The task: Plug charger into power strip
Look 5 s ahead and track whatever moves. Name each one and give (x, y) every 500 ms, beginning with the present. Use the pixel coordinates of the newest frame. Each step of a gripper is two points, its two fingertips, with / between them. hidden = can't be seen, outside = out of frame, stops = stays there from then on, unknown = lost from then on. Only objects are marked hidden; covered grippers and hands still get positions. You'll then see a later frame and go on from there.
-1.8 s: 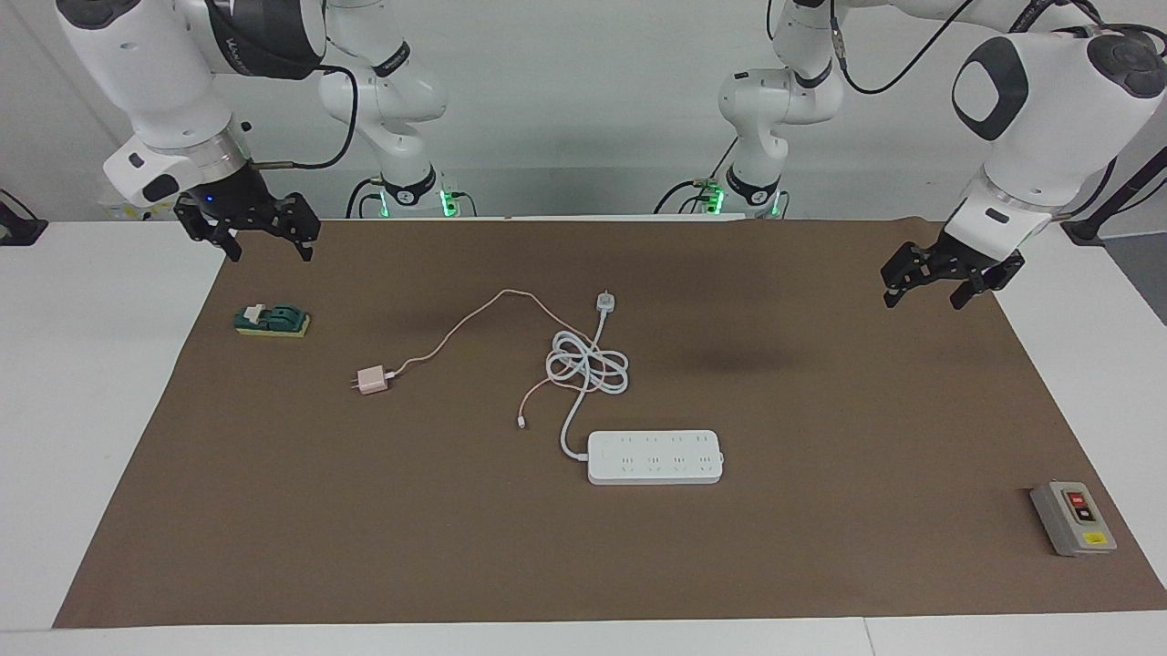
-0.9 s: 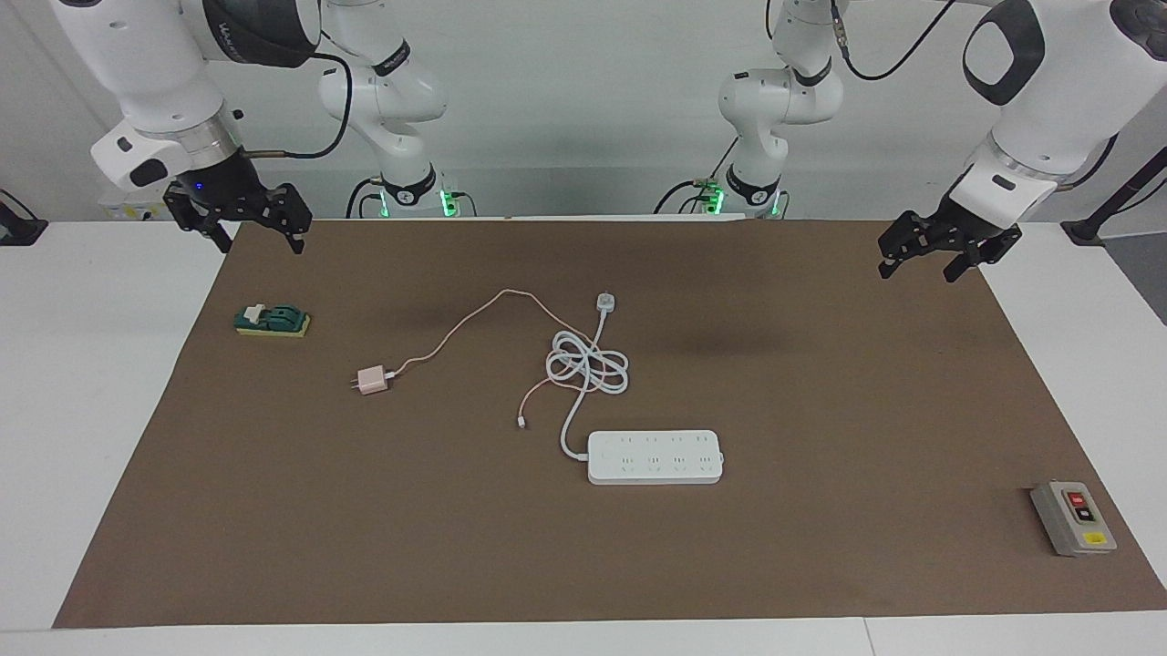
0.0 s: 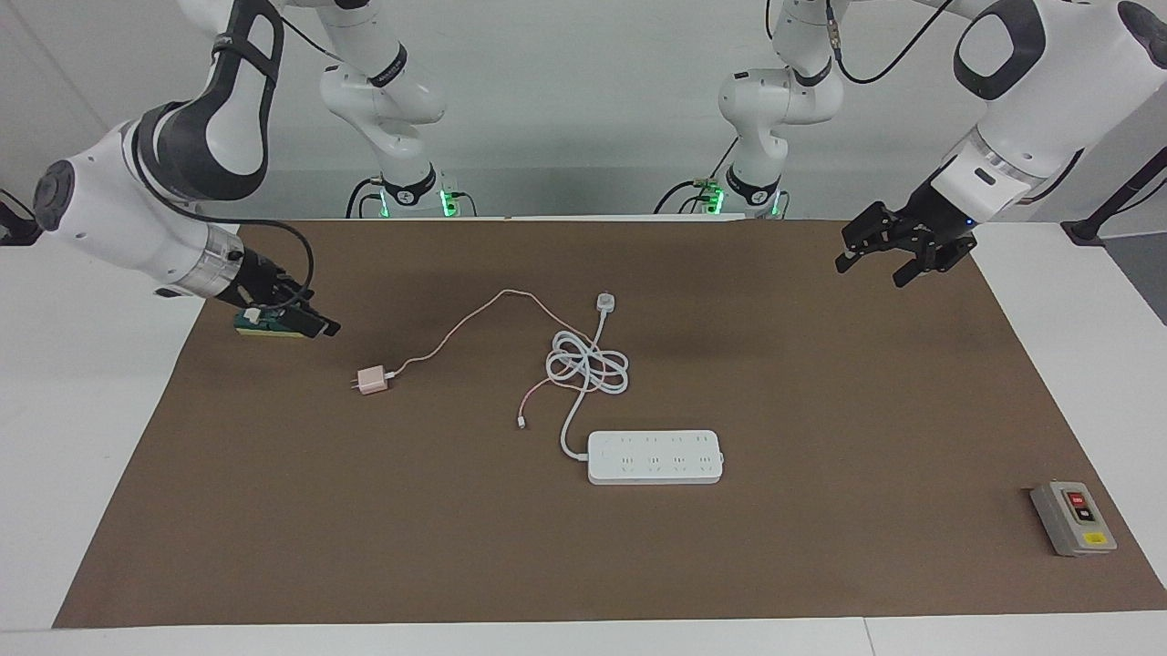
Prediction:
pink charger: (372, 379) (372, 379) (372, 379) (372, 379) (372, 379) (372, 379) (372, 379) (403, 387) (484, 377) (585, 369) (644, 360)
robot's left gripper: (857, 269)/(911, 279) (819, 261)/(867, 280) (783, 271)/(822, 295) (777, 282)/(806, 311) (800, 302)/(810, 332) (797, 324)/(787, 351) (743, 353)/(731, 381) (727, 339)/(715, 368) (728, 314)/(716, 344) (729, 314)/(715, 344) (723, 319)/(709, 350)
robot's right gripper: (309, 296)/(335, 326) (334, 328)/(345, 367) (352, 347)/(358, 389) (359, 356)/(365, 397) (363, 361)/(370, 401) (366, 362)/(374, 400) (374, 371)/(379, 391) (403, 381)/(407, 403) (492, 368)/(496, 394) (595, 361)/(597, 390) (647, 349)/(650, 377)

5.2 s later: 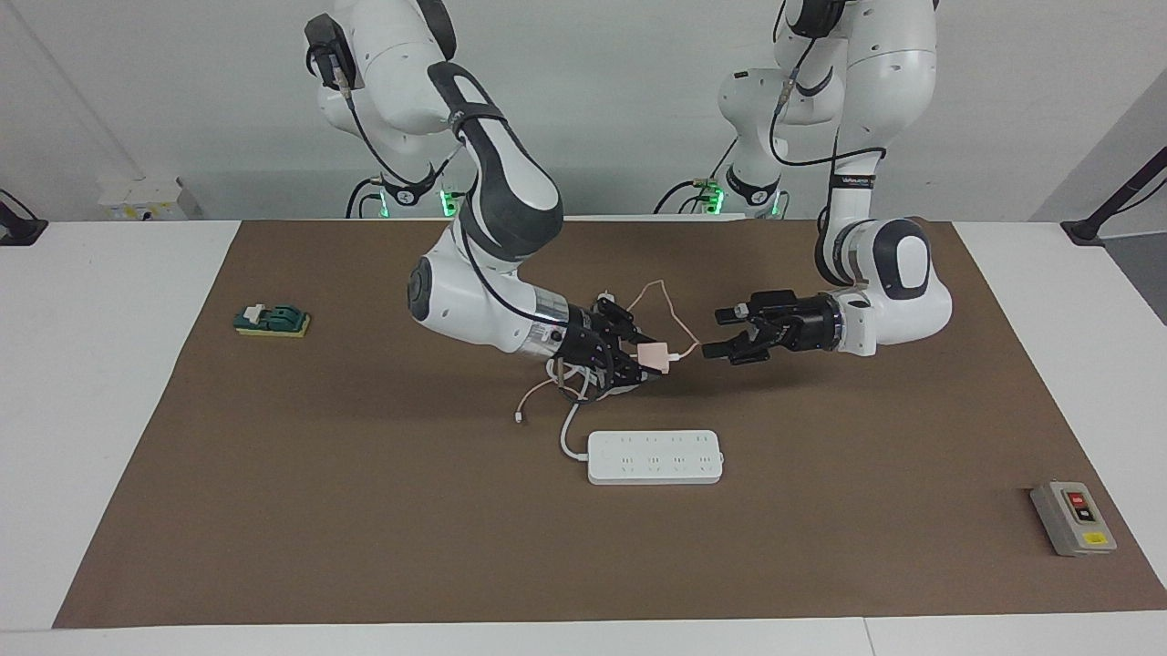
pink charger: (653, 357) (665, 353) (678, 345) (689, 339) (689, 339) (689, 339) (689, 340) (689, 342) (689, 341) (691, 341) (707, 326)
robot's left gripper: (720, 319)/(706, 350) (723, 329)/(711, 360) (724, 332)/(713, 363) (714, 333)/(705, 365) (714, 332)/(705, 364) (713, 328)/(707, 361) (712, 329)/(706, 360) (706, 332)/(702, 357) (700, 339)/(698, 353) (700, 341)/(698, 352) (707, 330)/(706, 342)
robot's right gripper: (650, 347)/(654, 374) (664, 342)/(668, 369) (681, 334)/(685, 361) (686, 329)/(692, 356) (686, 330)/(692, 356) (686, 330)/(692, 356) (686, 334)/(691, 360) (686, 334)/(691, 360) (687, 333)/(692, 359) (687, 330)/(693, 361) (680, 321)/(690, 370)

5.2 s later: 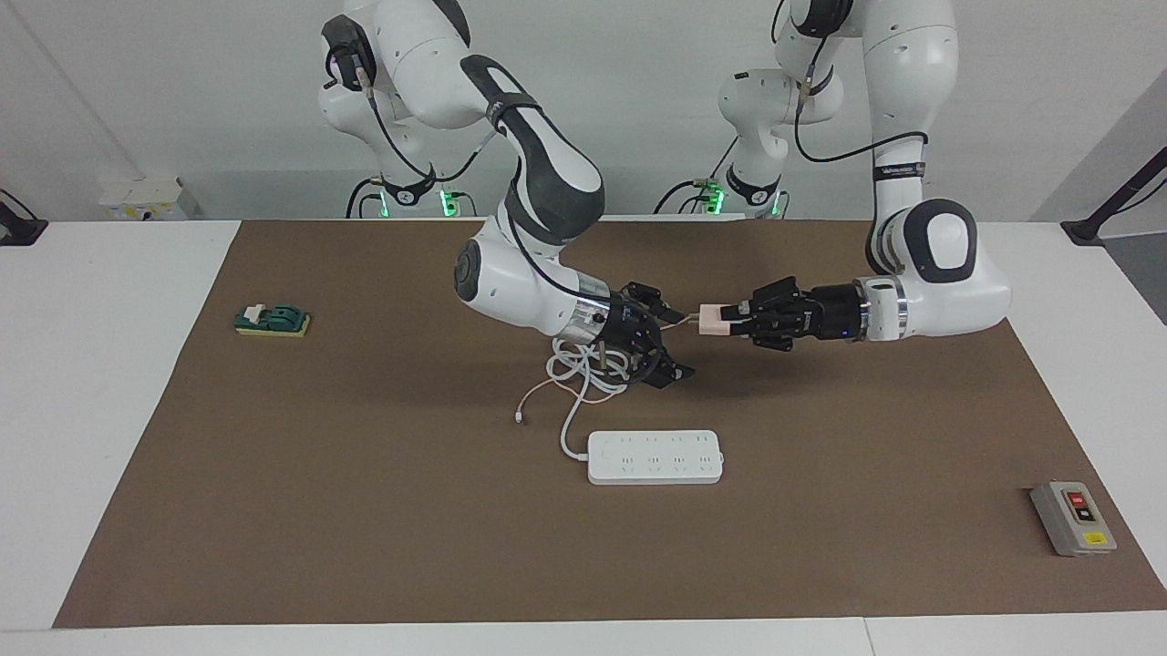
pink charger: (715, 319) (754, 301) (790, 301) (820, 303) (828, 301) (858, 309) (881, 314) (877, 308) (882, 311) (877, 328) (804, 367)
robot's left gripper: (727, 316)/(727, 327) (758, 299)/(761, 310) (789, 297)/(797, 307) (827, 299)/(840, 307) (821, 296)/(835, 302) (852, 311)/(867, 312) (884, 316)/(898, 312) (876, 309)/(890, 303) (882, 311)/(895, 303) (882, 335)/(890, 322) (841, 357)/(843, 341)
robot's right gripper: (675, 325)/(683, 376) (615, 342)/(615, 398) (513, 350)/(506, 404) (423, 338)/(446, 374) (319, 329)/(377, 337) (246, 248)/(317, 247) (247, 229)/(315, 228) stops

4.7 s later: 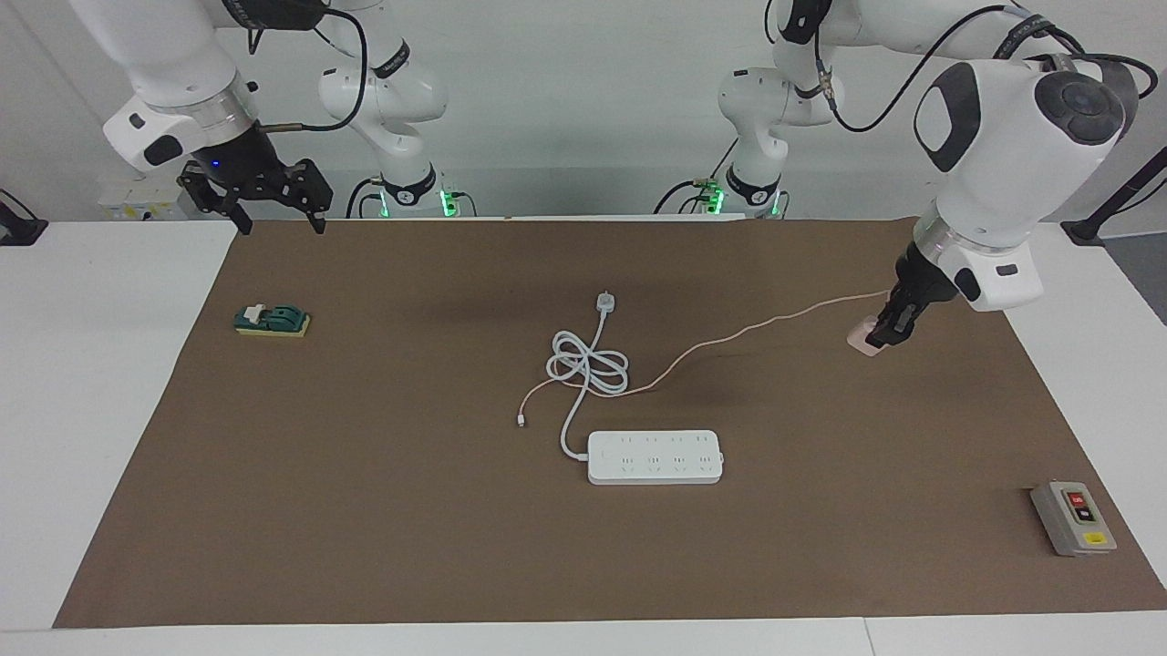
pink charger: (870, 335) (773, 382) (715, 414) (713, 423) (710, 426) (704, 425) stops
robot's left gripper: (877, 340)/(883, 326) (811, 373)/(812, 357) (723, 417)/(721, 401) (729, 426)/(724, 410) (721, 432)/(717, 417) (714, 432)/(710, 416) stops

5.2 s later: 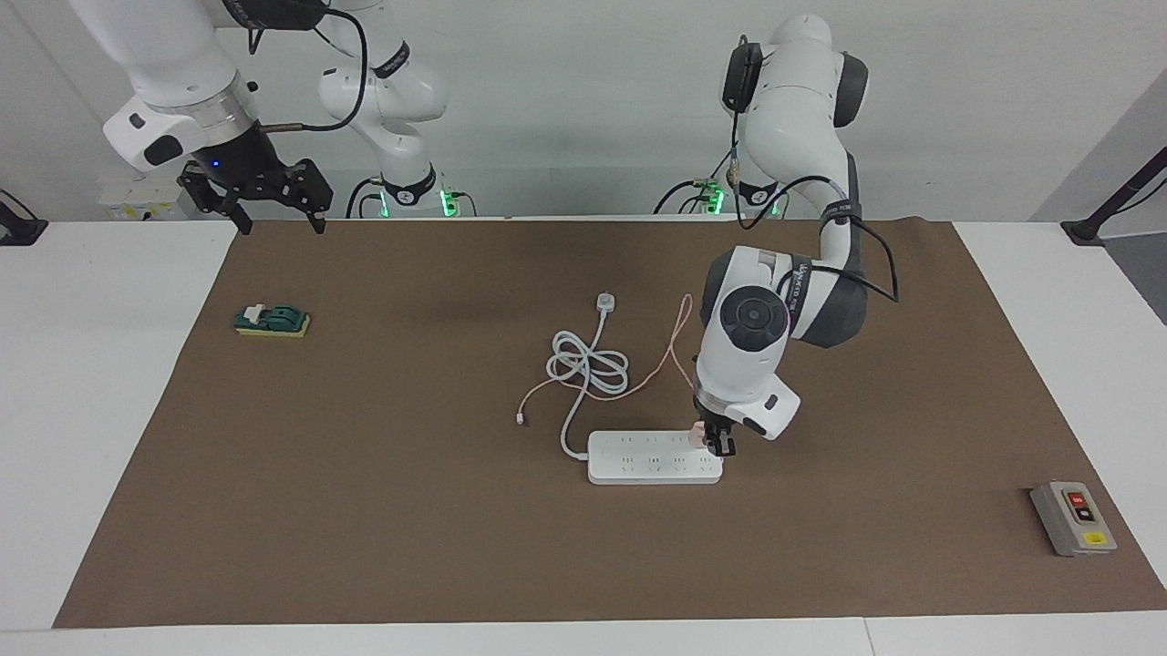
robot's left gripper: (710, 438)/(707, 422) (711, 441)/(708, 425) (712, 441)/(709, 425) (712, 441)/(710, 425) (714, 439)/(712, 423) (712, 440)/(710, 425) (710, 440)/(707, 424) (710, 440)/(707, 424) (704, 444)/(699, 415) (741, 437)/(731, 384) (790, 414)/(790, 360)

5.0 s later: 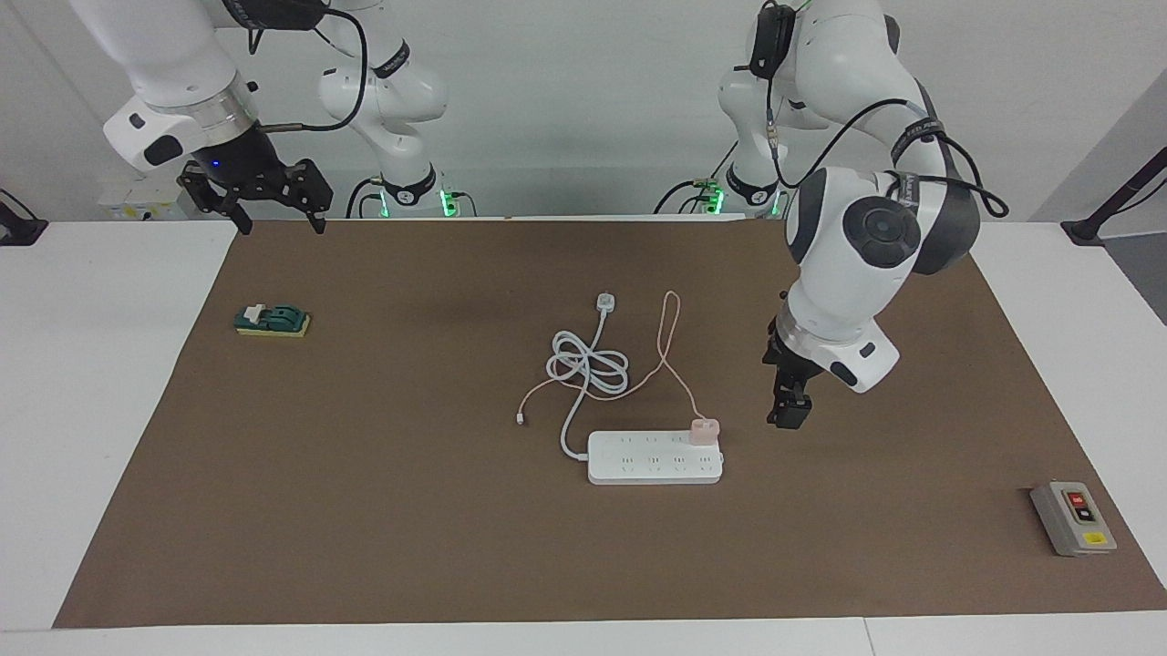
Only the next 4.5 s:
robot's left gripper: (788, 414)/(788, 361) (867, 397)/(894, 354) (911, 368)/(963, 347) (941, 338)/(1000, 329) (932, 274)/(988, 266) (911, 252)/(964, 246) (898, 260)/(952, 253) stops

